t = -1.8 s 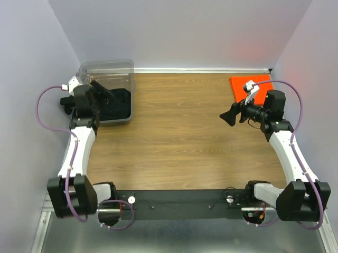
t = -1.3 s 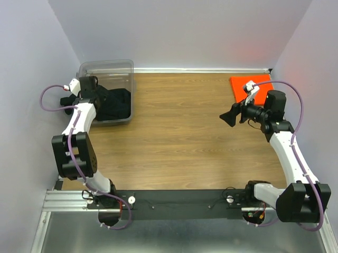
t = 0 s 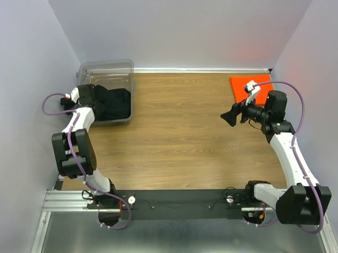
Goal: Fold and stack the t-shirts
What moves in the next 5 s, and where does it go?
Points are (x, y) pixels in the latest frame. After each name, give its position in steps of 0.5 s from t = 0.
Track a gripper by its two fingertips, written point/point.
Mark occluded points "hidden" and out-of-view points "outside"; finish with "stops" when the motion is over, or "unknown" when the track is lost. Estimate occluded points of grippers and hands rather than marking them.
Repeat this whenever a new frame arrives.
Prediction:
black t-shirt: (100, 102) (107, 95) (151, 93) (176, 103) (178, 109) (175, 113) (174, 117) (174, 117) (175, 117) (183, 115) (194, 113)
robot's left gripper: (100, 112)/(102, 110) (102, 69)/(102, 69) (132, 40)/(132, 40) (177, 64)/(177, 64) (188, 88)/(188, 88) (167, 81)/(183, 85) (132, 99)/(151, 102) (134, 106)/(152, 111) (154, 128)/(166, 129) (177, 133)/(187, 134) (176, 119)/(176, 119)
robot's right gripper: (222, 115)/(233, 106) (222, 115)/(234, 106) (222, 114)/(235, 106) (223, 114)/(236, 105) (224, 114)/(237, 105) (219, 125)/(228, 112) (197, 146)/(200, 131) (188, 133)/(192, 118) (195, 116)/(195, 116) (205, 108)/(205, 108) (224, 97)/(224, 97)

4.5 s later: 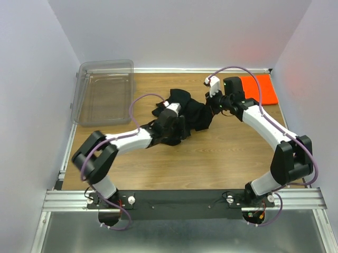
black t-shirt: (183, 115) (194, 113) (188, 91) (189, 91) (184, 101) (187, 106) (181, 117) (189, 152) (191, 162) (191, 163) (195, 153)
robot's left gripper: (177, 133)/(187, 134) (176, 119)/(176, 119) (129, 48)/(129, 48) (90, 65)/(90, 65) (112, 60)/(112, 60) (112, 67)/(112, 67) (138, 47)/(138, 47) (156, 122)/(156, 122) (153, 127)/(153, 127) (150, 131)/(150, 131) (149, 129)/(149, 129)
robot's right gripper: (205, 108)/(205, 108) (224, 97)/(224, 97) (265, 44)/(265, 44) (294, 44)/(294, 44) (271, 64)/(271, 64) (254, 83)/(254, 83) (262, 97)/(262, 97) (238, 130)/(254, 120) (216, 134)/(223, 127) (209, 141)/(212, 138) (212, 121)/(212, 121)

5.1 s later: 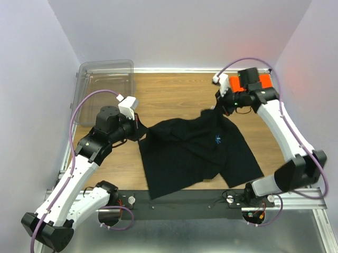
black t-shirt: (196, 151) (197, 149) (197, 148) (198, 148) (197, 147) (194, 138) (190, 127) (201, 152) stops
robot's left gripper: (149, 129)/(149, 129) (149, 127)/(149, 127) (153, 139)/(153, 139) (153, 140)/(153, 140) (153, 139)/(153, 139) (143, 120)/(143, 120) (128, 116)/(128, 116) (153, 156)/(153, 156) stops
robot's right gripper: (214, 110)/(214, 110) (233, 142)/(233, 141) (219, 142)/(224, 130) (209, 151)/(210, 140) (213, 141)/(213, 141) (240, 100)/(240, 100) (270, 95)/(270, 95) (238, 159)/(247, 144) (223, 149)/(229, 140) (218, 157)/(221, 152) (223, 135)/(223, 135)

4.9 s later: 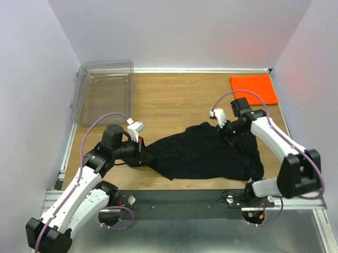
black t-shirt: (204, 152) (204, 150) (204, 150) (204, 150) (204, 150) (204, 149) (203, 144) (198, 112) (219, 98) (232, 100) (200, 136)
robot's left gripper: (155, 157)/(155, 157) (154, 156)/(154, 156) (155, 156)/(155, 156) (155, 156)/(155, 156) (154, 156)/(154, 156) (154, 156)/(154, 156) (151, 139)/(151, 139) (137, 88)/(137, 88) (137, 64)/(137, 64) (113, 79)/(113, 79) (159, 96)/(159, 96)
robot's right gripper: (221, 144)/(221, 144) (225, 150)/(225, 150) (219, 148)/(225, 138) (213, 135)/(221, 131) (211, 137)/(217, 135) (213, 133)/(213, 133) (224, 101)/(224, 101) (250, 53)/(250, 53) (334, 9)/(334, 9) outside (249, 47)/(249, 47)

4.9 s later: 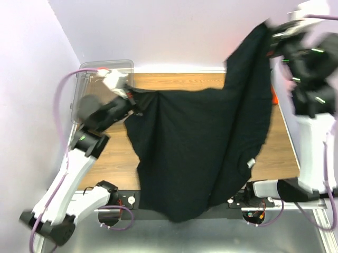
black t-shirt: (203, 134) (187, 143) (189, 134) (207, 113) (223, 95) (209, 129) (206, 75) (224, 106) (193, 153) (195, 157) (195, 158)
robot's left gripper: (156, 91)/(156, 91) (157, 98)/(157, 98) (158, 93)/(158, 93) (144, 77)/(144, 77) (133, 71)/(133, 71) (169, 93)/(169, 93) (138, 65)/(138, 65) (98, 74)/(98, 74) (167, 78)/(167, 78) (171, 101)/(171, 101) (172, 95)/(172, 95)
robot's right gripper: (269, 27)/(269, 27) (221, 72)/(221, 72) (218, 63)/(218, 63) (271, 11)/(271, 11) (324, 4)/(324, 4) (250, 54)/(250, 54) (302, 6)/(302, 6) outside (249, 64)/(249, 64) (228, 87)/(228, 87) (233, 77)/(233, 77)

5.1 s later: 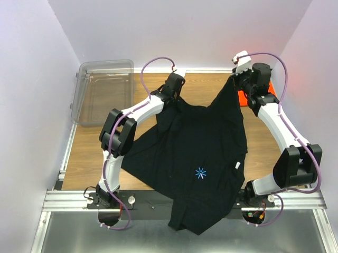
black t-shirt: (195, 158) (195, 158) (195, 158) (195, 158) (195, 158) (195, 158) (194, 158) (192, 156) (186, 147) (187, 119) (172, 74)
robot's left gripper: (170, 94)/(174, 96) (153, 95)/(162, 96) (152, 101)/(157, 102) (153, 102)/(157, 102) (154, 103)/(157, 103) (155, 104)/(156, 104) (156, 104)/(156, 104) (149, 91)/(149, 91) (140, 77)/(140, 77) (126, 61)/(126, 61) (36, 65)/(36, 65)
robot's right gripper: (234, 77)/(234, 77) (232, 81)/(232, 81) (231, 83)/(231, 83) (230, 85)/(230, 85) (230, 85)/(230, 85) (230, 85)/(230, 85) (230, 85)/(230, 85) (230, 85)/(230, 85) (235, 69)/(235, 69) (253, 34)/(253, 34) outside

